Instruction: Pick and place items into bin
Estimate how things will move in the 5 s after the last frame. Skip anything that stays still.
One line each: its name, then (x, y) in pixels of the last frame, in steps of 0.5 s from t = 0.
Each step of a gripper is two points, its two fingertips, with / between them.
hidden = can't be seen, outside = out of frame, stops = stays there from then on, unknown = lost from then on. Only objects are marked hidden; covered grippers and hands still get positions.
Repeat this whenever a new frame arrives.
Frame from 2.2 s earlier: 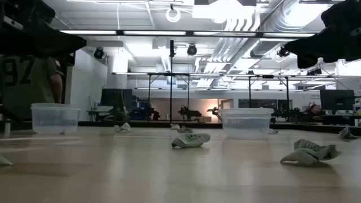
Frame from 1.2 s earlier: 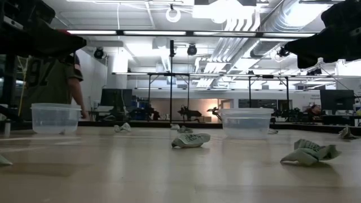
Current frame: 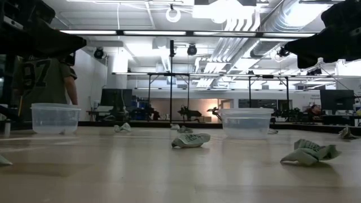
robot's right gripper: (287, 47)/(285, 48) (287, 47)/(285, 48) (287, 25)/(286, 27) (275, 39)/(274, 43) (275, 66)/(276, 73) (305, 94)/(313, 97) (332, 115)/(344, 114) (340, 129)/(352, 125) (339, 140)/(351, 134) (343, 140)/(353, 136) (351, 139)/(354, 138)

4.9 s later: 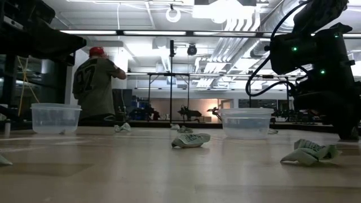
crumpled green paper note: (351, 134) (335, 122) (251, 88) (234, 102) (241, 116) (247, 131) stops
crumpled green paper note: (270, 131) (270, 131) (270, 131) (270, 131) (270, 131) (270, 131) (270, 131) (270, 131) (268, 128) (258, 115) (248, 102)
robot's right gripper: (349, 139)/(354, 137) (336, 128)/(337, 128) (231, 74)/(231, 74) (230, 102)/(230, 103) (221, 91)/(228, 93) (261, 115)/(271, 110) (263, 129)/(274, 126) (260, 129)/(269, 127) (261, 135)/(271, 132) (265, 134)/(268, 133) (232, 108)/(232, 108)

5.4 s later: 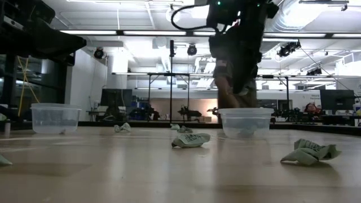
crumpled green paper note: (240, 91) (240, 112) (242, 129) stops
crumpled green paper note: (311, 153) (311, 153) (311, 153) (311, 153) (311, 153) (281, 139) (243, 78) (239, 113) (238, 128) stops
crumpled green paper note: (191, 140) (191, 140) (191, 140) (191, 140) (191, 140) (191, 140) (191, 140) (191, 140) (190, 140) (190, 140) (208, 133)
robot's right gripper: (234, 93)/(234, 93) (233, 88)/(234, 92) (269, 32)/(242, 53) (333, 136)/(281, 130) (333, 154)/(293, 146) (282, 131)/(281, 131) (246, 77)/(245, 77) (244, 97)/(242, 96) (184, 58)/(173, 66) (192, 138)/(179, 134) (198, 141)/(194, 139)

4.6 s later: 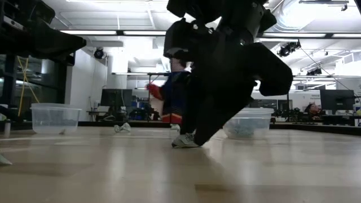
crumpled green paper note: (190, 140) (212, 132) (235, 123) (252, 118) (250, 126) stops
crumpled green paper note: (185, 130) (185, 130) (185, 130) (185, 130) (185, 130) (185, 130) (185, 130) (190, 122) (202, 101) (231, 103) (240, 117)
robot's right gripper: (196, 141)/(183, 136) (200, 131)/(199, 131) (244, 80)/(243, 79) (251, 110)/(248, 108) (180, 90)/(179, 90) (175, 101)/(176, 102) (181, 127)/(181, 125) (184, 130)/(184, 129) (192, 106)/(192, 106) (245, 103)/(245, 103) (215, 98)/(213, 101)

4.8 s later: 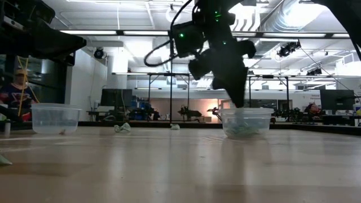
crumpled green paper note: (239, 113) (240, 123) stops
robot's left gripper: (85, 43)/(80, 40) (85, 43)/(80, 40) (85, 43)/(80, 40) (85, 43)/(80, 40) (85, 43)/(80, 40) (85, 43)/(80, 40) (92, 36)/(89, 33) (102, 36)/(100, 23) (119, 53)/(125, 47) (139, 60)/(149, 60) (138, 91)/(149, 86)
robot's right gripper: (241, 107)/(240, 108) (188, 75)/(187, 77) (246, 47)/(245, 49) (277, 23)/(276, 24) (279, 41)/(277, 42) (276, 51)/(275, 52) (272, 56)/(272, 56) (272, 57)/(271, 57) (272, 57)/(271, 57) (272, 58)/(271, 58) (272, 61)/(272, 61)

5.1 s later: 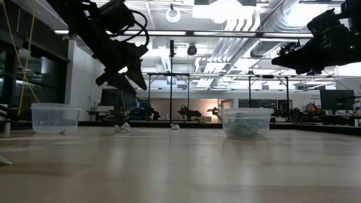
crumpled green paper note: (122, 128) (122, 128) (122, 126) (122, 114) (99, 86) (61, 76) (52, 91) (60, 126) stops
robot's left gripper: (135, 94)/(146, 89) (122, 116)/(134, 114) (117, 131)/(129, 130) (125, 125)/(126, 125) (106, 82)/(107, 82) (62, 81)/(63, 82) (52, 92)/(54, 93) (100, 96)/(105, 99) (158, 92)/(166, 89) (164, 109)/(177, 106) (167, 123)/(180, 121)
robot's right gripper: (272, 61)/(272, 62) (273, 64)/(272, 64) (273, 67)/(273, 67) (273, 67)/(273, 67) (273, 67)/(273, 67) (274, 69)/(273, 69) (274, 71)/(274, 71) (274, 71)/(274, 71) (274, 71)/(274, 71) (275, 73)/(274, 73) (275, 74)/(274, 74)

